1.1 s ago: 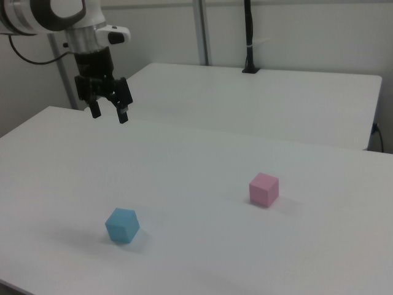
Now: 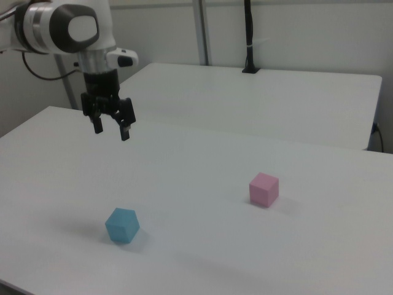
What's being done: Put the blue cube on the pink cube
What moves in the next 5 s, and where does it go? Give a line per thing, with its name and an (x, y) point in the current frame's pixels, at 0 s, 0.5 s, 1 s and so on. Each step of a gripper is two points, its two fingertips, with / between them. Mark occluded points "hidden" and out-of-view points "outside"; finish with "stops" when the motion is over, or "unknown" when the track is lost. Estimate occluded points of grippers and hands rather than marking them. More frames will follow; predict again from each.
blue cube: (122, 226) (122, 226) (122, 226) (133, 215) (161, 188) (189, 161) (220, 158) (249, 162) (255, 171) (257, 171) (259, 172)
gripper: (127, 140)/(102, 134) (127, 181)/(101, 176) (134, 213)/(105, 212) (136, 224)/(111, 223) (139, 202)/(121, 203) (194, 157)/(176, 157) (244, 161)/(227, 161) (260, 164)/(243, 163) (265, 173)/(249, 171) (277, 173)/(250, 168) (267, 152)/(241, 146)

